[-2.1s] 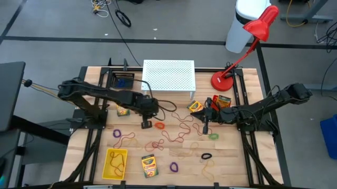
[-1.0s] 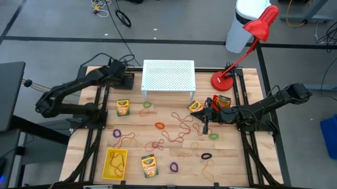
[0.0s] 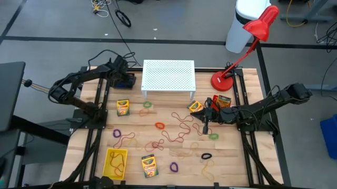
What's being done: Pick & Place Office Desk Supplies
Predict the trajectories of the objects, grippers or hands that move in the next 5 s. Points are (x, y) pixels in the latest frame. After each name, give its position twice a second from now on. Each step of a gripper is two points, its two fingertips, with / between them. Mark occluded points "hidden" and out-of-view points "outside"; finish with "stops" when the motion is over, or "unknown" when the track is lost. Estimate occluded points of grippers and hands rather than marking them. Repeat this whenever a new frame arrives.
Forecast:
robot's left gripper: (127, 80)/(130, 80) (127, 79)/(128, 80) (133, 80)/(134, 80) (138, 91)/(138, 92) (140, 97)/(140, 97) (145, 100)/(145, 101) (148, 103)/(148, 103) (153, 102)/(154, 102) (156, 104)/(156, 104) stops
robot's right gripper: (190, 114)/(190, 114) (190, 114)/(190, 114) (190, 114)/(190, 114) (190, 114)/(190, 114) (190, 114)/(190, 113) (186, 115)/(186, 114) (183, 121)/(183, 120) (190, 131)/(190, 128) (188, 136)/(189, 127) (189, 134)/(189, 130) (188, 128)/(188, 128)

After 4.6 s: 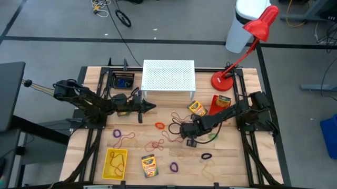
red rubber band: (185, 130) (178, 125) (172, 120) (171, 119) (171, 118) (166, 119) (157, 122) (149, 125) hidden hidden hidden
robot's left gripper: (156, 105)/(156, 106) (156, 104)/(157, 105) (163, 110)/(163, 114) (168, 110)/(168, 118) (170, 115)/(170, 119) (170, 117)/(170, 117) (164, 113)/(164, 114) (148, 125)/(148, 125) (131, 144)/(131, 144) (111, 161)/(111, 161) (111, 165)/(111, 165)
robot's right gripper: (189, 132)/(189, 131) (187, 125)/(187, 125) (178, 119)/(178, 119) (172, 116)/(172, 116) (171, 116)/(171, 116) (171, 118)/(172, 115) (181, 114)/(183, 110) (177, 117)/(177, 116) stops

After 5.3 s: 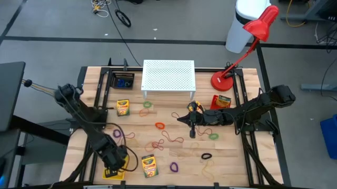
robot's left gripper: (111, 165)/(111, 166) (111, 167)/(112, 172) (129, 156)/(129, 158) (150, 138)/(150, 138) (151, 107)/(151, 108) (154, 108)/(154, 109) stops
robot's right gripper: (177, 120)/(177, 119) (177, 120)/(177, 119) (177, 120)/(177, 119) (177, 119)/(177, 119) (177, 120)/(177, 119) (191, 116)/(191, 116) (205, 133)/(205, 132) (209, 143)/(211, 138) (211, 140)/(212, 136) (211, 137)/(211, 137) (193, 131)/(193, 131)

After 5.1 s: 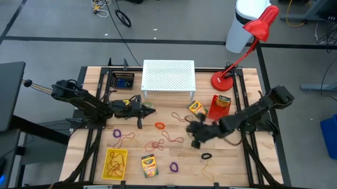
green hair tie: hidden hidden hidden (172, 126) (169, 117) (166, 109) hidden hidden hidden hidden hidden
robot's left gripper: (156, 110)/(156, 111) (167, 115)/(167, 121) (174, 126)/(171, 131) (172, 125)/(172, 126) (171, 120)/(171, 121) (152, 94)/(152, 95) (125, 77)/(126, 77) (121, 73)/(122, 74) (121, 78)/(124, 79) (128, 75)/(129, 76) (139, 79)/(139, 79)
robot's right gripper: (186, 130)/(186, 129) (173, 128)/(173, 127) (173, 129)/(173, 128) (174, 127)/(173, 124) (180, 126)/(180, 118) (181, 122)/(181, 121) stops

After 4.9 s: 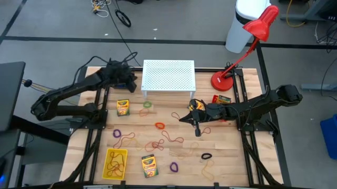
red rubber band: (172, 137) (172, 137) (172, 137) (172, 137) (172, 137) (172, 137) (172, 137) (172, 137) (173, 135) (173, 133) (172, 129)
robot's left gripper: (137, 78)/(137, 78) (144, 99)/(144, 99) (145, 110)/(145, 111) (156, 115)/(155, 115) (164, 120)/(164, 121) (165, 121)/(164, 121) (165, 121)/(164, 121) (165, 121)/(165, 121) (165, 120)/(165, 121) (165, 115)/(165, 116) (169, 117)/(169, 122)
robot's right gripper: (179, 121)/(179, 120) (180, 121)/(180, 120) (180, 117)/(180, 117) (187, 125)/(187, 124) (195, 144)/(195, 140) (193, 149)/(192, 143) (183, 144)/(183, 137) (181, 143)/(182, 136) (181, 142)/(181, 138) (184, 129)/(184, 129) (178, 121)/(178, 121)

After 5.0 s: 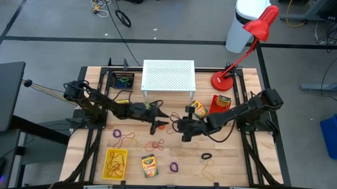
red rubber band: (172, 129) (172, 124) (173, 122) (159, 122) hidden hidden hidden hidden hidden (117, 164) (117, 164)
robot's left gripper: (169, 117)/(169, 123) (174, 118)/(174, 123) (173, 118)/(173, 118) (161, 117)/(161, 117) (141, 132)/(141, 132) (122, 148)/(122, 148) (114, 161)/(114, 161) (114, 162)/(114, 163) (112, 161)/(113, 164) (111, 155)/(113, 161) (134, 140)/(134, 140)
robot's right gripper: (177, 121)/(177, 121) (175, 119)/(175, 119) (174, 119)/(175, 117) (181, 114)/(182, 110) (179, 115)/(179, 114) stops

